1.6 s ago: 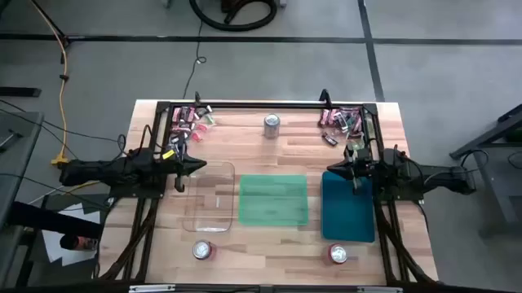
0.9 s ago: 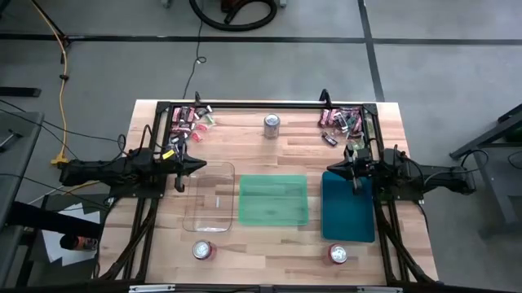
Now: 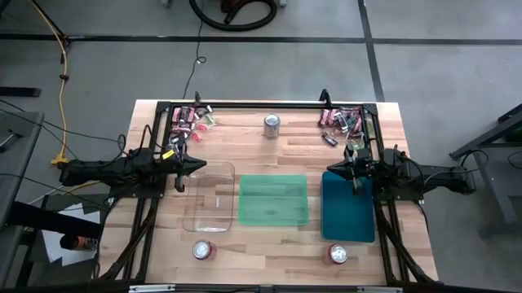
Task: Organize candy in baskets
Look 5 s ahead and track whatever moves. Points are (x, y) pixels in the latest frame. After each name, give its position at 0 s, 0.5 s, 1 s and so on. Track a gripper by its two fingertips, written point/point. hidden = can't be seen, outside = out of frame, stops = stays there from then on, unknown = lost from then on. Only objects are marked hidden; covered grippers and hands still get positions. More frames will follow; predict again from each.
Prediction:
robot's right gripper: (327, 168)/(327, 168) (327, 168)/(327, 168) (327, 168)/(327, 168) (327, 168)/(327, 168) (327, 168)/(327, 168) (327, 168)/(327, 168) (327, 168)/(327, 168) (327, 168)/(327, 168) (327, 168)/(327, 168) (374, 120)/(374, 120) (328, 113)/(329, 113)

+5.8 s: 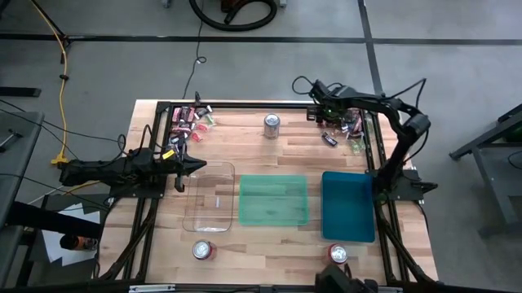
pink candy bar: (324, 118) (324, 118) hidden (317, 95) (295, 156) (281, 186) (272, 196) (272, 203) stops
robot's left gripper: (207, 164)/(207, 164) (207, 164)/(207, 164) (207, 164)/(207, 164) (207, 164)/(207, 164) (207, 164)/(207, 164) (207, 164)/(207, 164) (207, 164)/(207, 164) (207, 164)/(207, 164) (207, 164)/(207, 164) (202, 158)/(202, 158) (193, 125)/(193, 126)
robot's right gripper: (322, 122)/(330, 123) (321, 122)/(328, 123) (324, 125)/(325, 125) (319, 103)/(320, 103) (296, 151)/(296, 151) (288, 201)/(288, 201) (279, 200)/(279, 200) (279, 205)/(278, 198) (301, 185)/(300, 174) (319, 173)/(324, 165) (314, 158)/(320, 150)

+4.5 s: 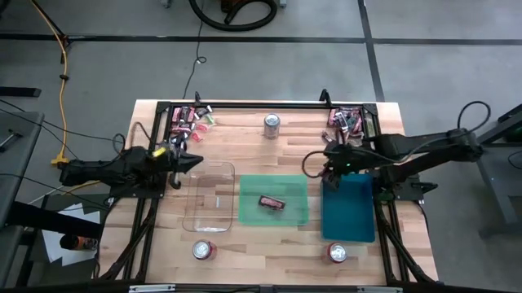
small brown chocolate bar: (179, 138) (179, 138) (179, 138) (179, 138) (179, 138) (179, 137) (179, 135) hidden hidden (207, 153) (207, 154)
robot's left gripper: (202, 158)/(202, 158) (193, 125)/(193, 126) (190, 100)/(198, 104) (174, 126)/(183, 129) (181, 131)/(188, 136) (179, 129)/(185, 134) (183, 131)/(184, 131) (194, 123)/(194, 123) (211, 132)/(211, 132) (216, 145)/(217, 146) (219, 141)/(224, 147)
robot's right gripper: (319, 173)/(324, 165) (314, 158)/(320, 150) stops

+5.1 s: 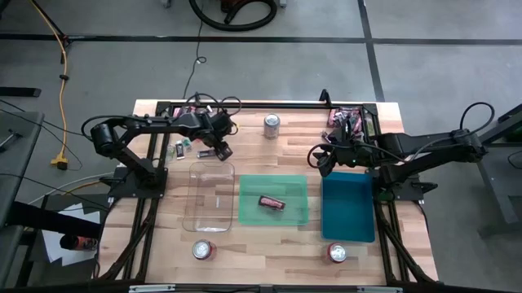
pink candy bar: hidden hidden hidden (247, 140) (262, 183) (272, 208) stops
robot's left gripper: (219, 142)/(224, 148) (222, 141)/(223, 150) (223, 144)/(222, 150) (253, 140)/(254, 140) (265, 194)/(264, 198) (261, 175)/(261, 185) (228, 129)/(233, 139) (207, 137)/(213, 143) (210, 149)/(216, 154) (211, 150)/(216, 156) (210, 145)/(214, 152)

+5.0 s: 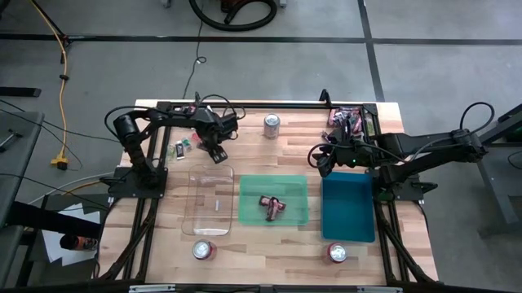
small brown chocolate bar: (206, 147) hidden hidden hidden (215, 205) (218, 210) stops
robot's left gripper: (210, 145)/(214, 152) (214, 142)/(215, 143) (219, 127)/(219, 128) (223, 164)/(223, 164) (215, 200)/(215, 201) (215, 191)/(216, 198) (218, 135)/(223, 144) (218, 130)/(223, 138) (217, 127)/(222, 135) stops
robot's right gripper: (313, 155)/(320, 149) (313, 155)/(320, 149) (313, 155)/(320, 149) (313, 156)/(320, 150) (313, 156)/(320, 150) (313, 156)/(319, 151) (316, 136)/(324, 134) (333, 145)/(342, 141) (329, 144)/(336, 139) (336, 145)/(338, 144) (316, 137)/(316, 137)

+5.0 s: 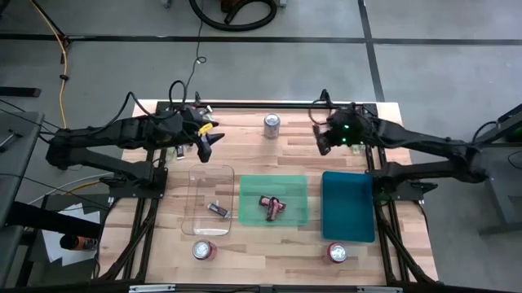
small brown chocolate bar: hidden (277, 146) (266, 145) (256, 145) (246, 145) (239, 165) (231, 184) (227, 192) stops
robot's left gripper: (218, 124)/(223, 133) (252, 142)/(253, 153) (265, 149)/(264, 160) (266, 150)/(265, 154) (246, 141)/(246, 141) (223, 169)/(223, 170) (213, 183)/(215, 186) (190, 128)/(201, 134) (171, 142)/(183, 141) (174, 148)/(185, 145) (182, 148)/(188, 146)
robot's right gripper: (316, 137)/(316, 137) (277, 149)/(277, 149) (265, 157)/(265, 157) (265, 157)/(265, 155) (272, 150)/(274, 139) (285, 153)/(289, 141) (286, 153)/(290, 141) (286, 152)/(291, 140) (289, 147)/(294, 136) (294, 150)/(299, 139) (295, 150)/(300, 140)

